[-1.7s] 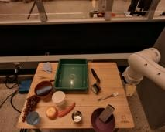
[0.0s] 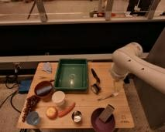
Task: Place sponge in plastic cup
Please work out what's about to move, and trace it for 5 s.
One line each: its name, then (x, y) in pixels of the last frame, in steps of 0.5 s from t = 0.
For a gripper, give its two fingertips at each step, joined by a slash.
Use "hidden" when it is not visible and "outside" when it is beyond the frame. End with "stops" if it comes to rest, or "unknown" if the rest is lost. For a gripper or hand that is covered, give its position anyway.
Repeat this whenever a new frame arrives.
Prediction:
robot's right gripper: (116, 92)/(109, 73) (110, 90)/(102, 73) (105, 89)/(96, 72) (100, 89)/(90, 72) (96, 90)/(87, 73) (93, 86)/(88, 77) (92, 88)/(85, 75) (85, 88)/(75, 71) (63, 88)/(53, 71) (49, 93)/(41, 77) (54, 91)/(48, 75)

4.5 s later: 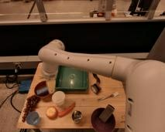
robot's right gripper: (49, 93)/(41, 77) (54, 91)/(48, 75) (52, 88)/(45, 74) (48, 87)/(43, 79) (43, 86)/(42, 84) (38, 91)/(37, 89) (39, 95)/(34, 89) (43, 96)/(33, 84) (44, 97)/(35, 84) (44, 97)/(35, 84) (44, 96)/(36, 85)

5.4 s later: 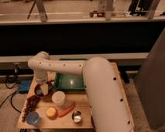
blue-gray sponge: (44, 90) (44, 90) (44, 90) (44, 90) (44, 90) (44, 90) (44, 90) (44, 90) (44, 91) (44, 92) (44, 94)
robot's right gripper: (44, 96)/(37, 85) (44, 96)/(38, 86) (45, 96)/(38, 85) (45, 96)/(39, 86) (45, 96)/(40, 87) (45, 97)/(40, 88) (46, 97)/(40, 88) (44, 93)/(42, 90) (45, 90)/(44, 88) (45, 90)/(44, 89) (45, 92)/(44, 91)

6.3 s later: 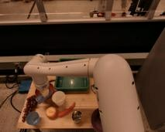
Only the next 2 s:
blue-gray sponge: (44, 97) (40, 98) (36, 99) (34, 101) (32, 104)
robot's right gripper: (43, 97)/(42, 96) (39, 98)/(38, 97) (36, 99)/(34, 98) (33, 102)/(31, 101) (32, 105)/(30, 104)

